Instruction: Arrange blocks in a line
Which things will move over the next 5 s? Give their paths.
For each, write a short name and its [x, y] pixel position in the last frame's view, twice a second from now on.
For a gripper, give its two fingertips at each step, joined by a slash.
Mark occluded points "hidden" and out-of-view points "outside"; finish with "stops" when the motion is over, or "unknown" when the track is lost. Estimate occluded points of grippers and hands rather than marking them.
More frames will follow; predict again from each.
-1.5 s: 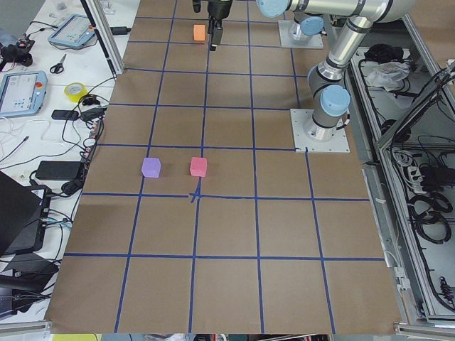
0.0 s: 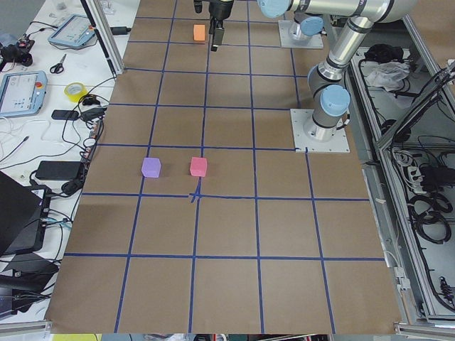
robot's right gripper: outside outside outside outside [205, 5]/outside [195, 19]/[196, 10] [195, 27]/[196, 19] [197, 33]/[198, 25] [198, 36]/[198, 27] [198, 39]/[199, 32] [194, 38]/[194, 33]

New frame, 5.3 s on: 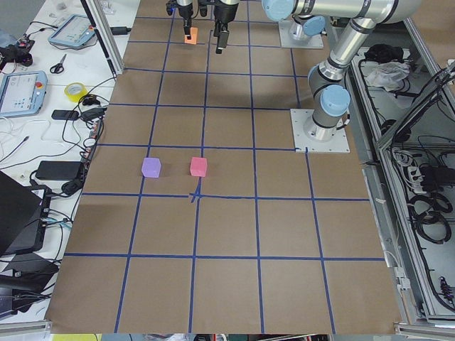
orange block: [191, 36] [189, 53] [188, 65] [189, 73] stops
robot's right gripper: [190, 42]/[190, 36] [188, 58]/[189, 53] [186, 74]/[189, 68] [188, 80]/[190, 75] [187, 79]/[190, 70] [183, 59]/[188, 50] [188, 25]/[191, 16] [208, 2]/outside outside outside outside

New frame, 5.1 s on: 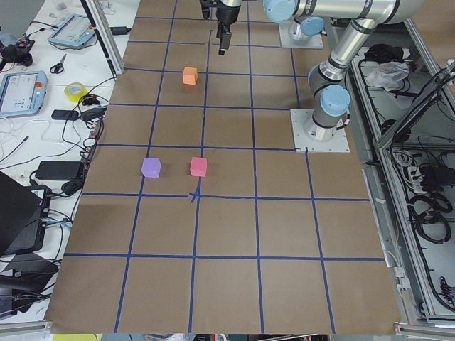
robot's left gripper: [221, 55]/[218, 40] [221, 55]/[218, 40] [221, 55]/[218, 40] [221, 55]/[218, 40] [221, 55]/[218, 40] [220, 55]/[218, 40] [220, 55]/[218, 40] [209, 58]/[207, 43] [181, 66]/[181, 50] [171, 69]/[172, 54] [177, 74]/[179, 61]

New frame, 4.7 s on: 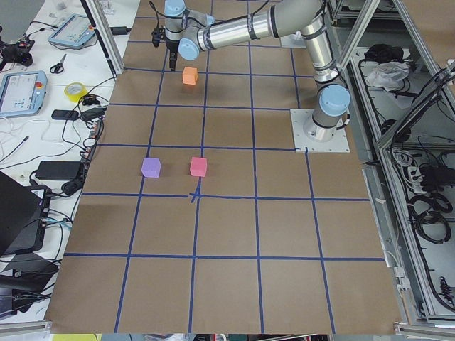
orange block: [190, 76] [190, 76] [187, 77] [179, 81] [171, 85] [168, 105] [167, 127] [167, 150] [168, 158] [171, 162] [173, 164]
robot's left gripper: [173, 71]/[175, 57] [181, 76]/[183, 64] [191, 82]/[193, 70] [190, 81]/[191, 74] [175, 89]/[175, 81] [166, 117]/[166, 108] [170, 148]/[171, 139] [170, 158]/[170, 149] [172, 164]/[173, 155] [176, 168]/[176, 158] [177, 173]/[177, 157]

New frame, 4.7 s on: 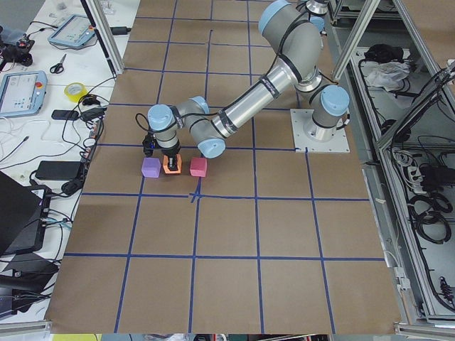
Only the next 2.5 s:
robot's left gripper: [176, 170]/[177, 160] [177, 172]/[178, 155] [179, 151]/[181, 134] [179, 112]/[184, 98] [197, 77]/[200, 62] [207, 64]/[208, 49]

